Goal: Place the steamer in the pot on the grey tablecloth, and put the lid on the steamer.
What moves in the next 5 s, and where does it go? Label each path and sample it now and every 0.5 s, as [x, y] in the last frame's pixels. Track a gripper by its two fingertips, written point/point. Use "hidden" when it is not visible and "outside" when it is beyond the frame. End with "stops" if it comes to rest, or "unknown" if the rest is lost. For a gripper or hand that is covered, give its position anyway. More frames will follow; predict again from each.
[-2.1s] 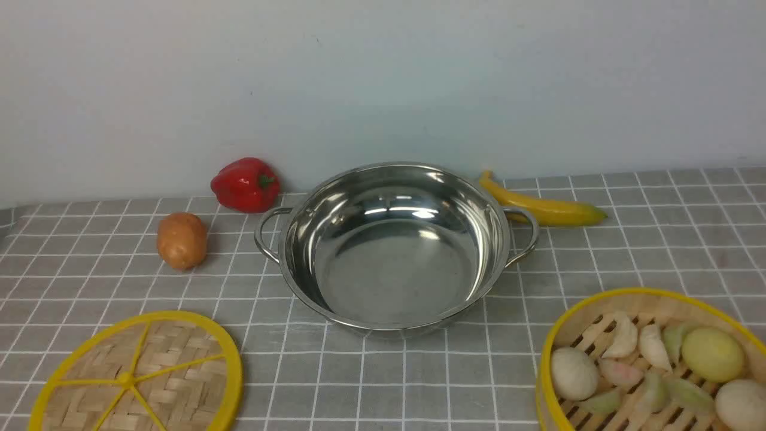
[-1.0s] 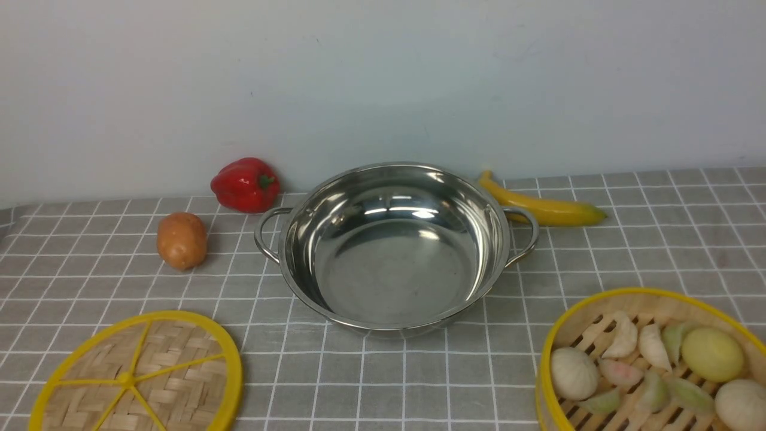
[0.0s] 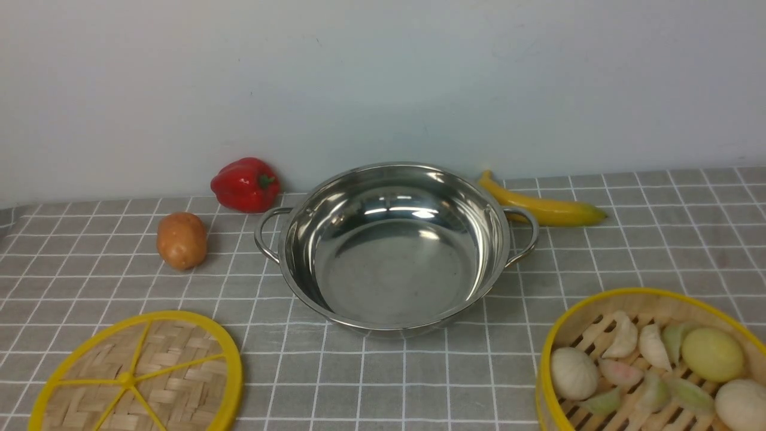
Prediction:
bamboo steamer basket with buns and dumplings: [661, 385] [661, 385] [661, 385] [661, 385] [661, 385] [659, 379] [587, 320] [497, 249] [408, 178] [395, 201] [397, 237]
robot's right gripper: outside outside outside/[717, 420] outside outside outside [645, 367]/[650, 359] [531, 234]/[533, 225] [396, 227]/[397, 219] [393, 263]/[394, 256] [394, 298]/[394, 291]

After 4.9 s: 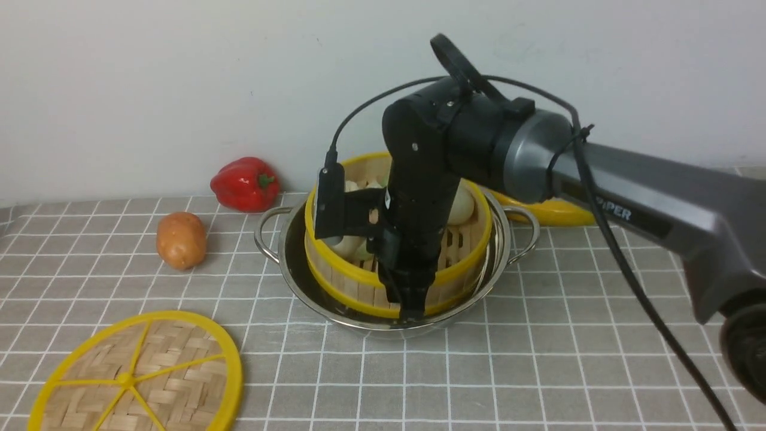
bamboo steamer basket with buns and dumplings: [399, 235] [394, 244] [393, 249] stops
robot's right gripper: [396, 293]/[396, 287] [394, 303]/[395, 296] [392, 289]/[397, 250] [376, 119]/[399, 76] outside outside [747, 134]/[753, 133] outside outside outside outside

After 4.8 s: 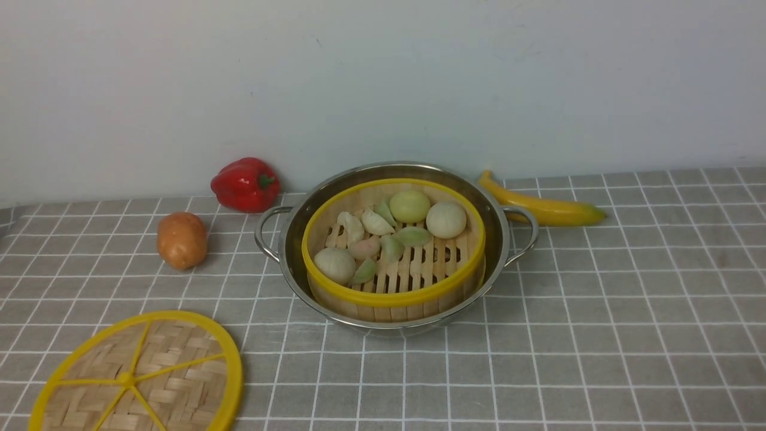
woven bamboo lid with yellow rim: [134, 388] [134, 388] [134, 388] [134, 388] [134, 388] [134, 388] [134, 388] [134, 388] [135, 387] [142, 269] [271, 218]
robot's left gripper: outside outside outside outside outside outside [29, 356]/[62, 359] [111, 361]/[137, 363] [121, 379]/[142, 381] [114, 267]/[128, 269] [276, 130]/[285, 139]

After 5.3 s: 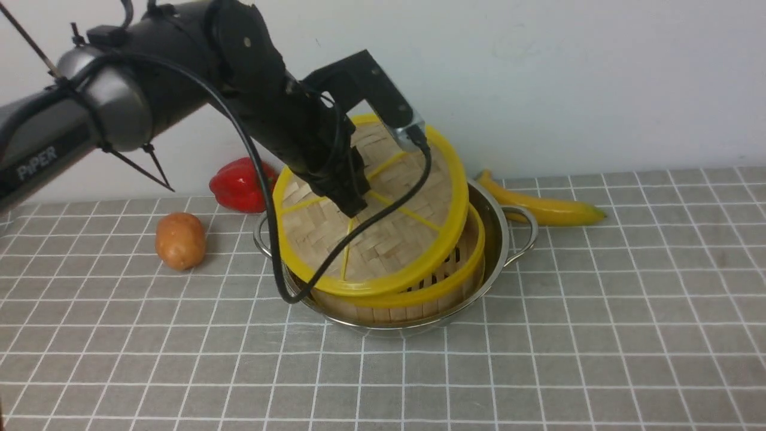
woven bamboo lid with yellow rim: [370, 206] [379, 210] [384, 216] [386, 224] [388, 232] [389, 236] [383, 233] [378, 230] stops
robot's left gripper: [353, 180]/[359, 189] [371, 183]/[376, 193] [378, 190]/[383, 199] [383, 191]/[388, 201] [379, 170]/[395, 204] [375, 162]/[398, 199] [381, 175]/[401, 204] [393, 182]/[393, 182] [370, 177]/[374, 182] [356, 189]/[370, 204] [350, 187]/[369, 208]

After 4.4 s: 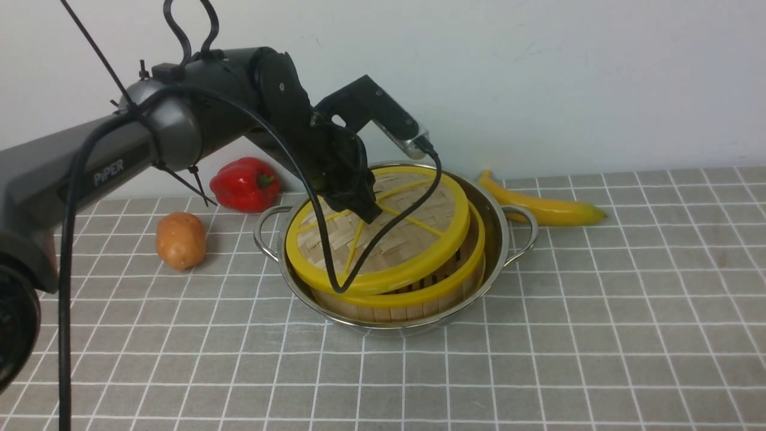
woven bamboo lid with yellow rim: [377, 230] [377, 230] [377, 230] [378, 229] [380, 228] [382, 228] [391, 235] stops
robot's left gripper: [357, 190]/[369, 203] [351, 187]/[369, 208] [352, 189]/[369, 201] [367, 182]/[388, 192] [368, 195]/[389, 204] [374, 197]/[384, 201] [384, 204]/[393, 209] [389, 206]/[398, 210] [387, 204]/[396, 208] [386, 198]/[399, 204] [362, 116]/[402, 137]

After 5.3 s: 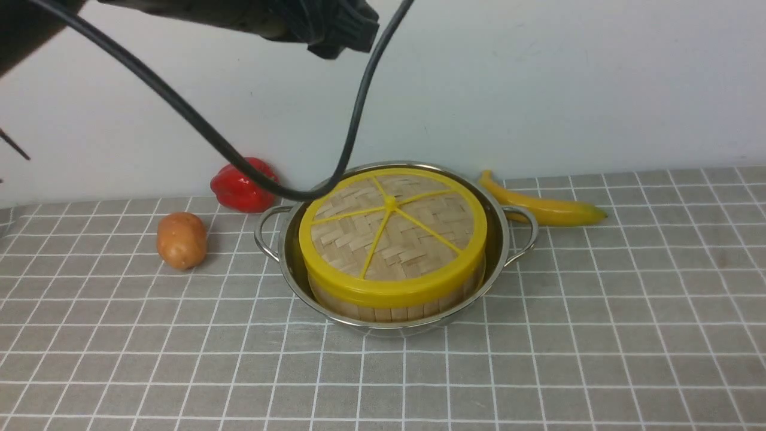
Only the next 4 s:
robot's left gripper: outside/[368, 20] outside [59, 144]/[91, 151] [16, 394]/[51, 394] outside outside outside outside outside

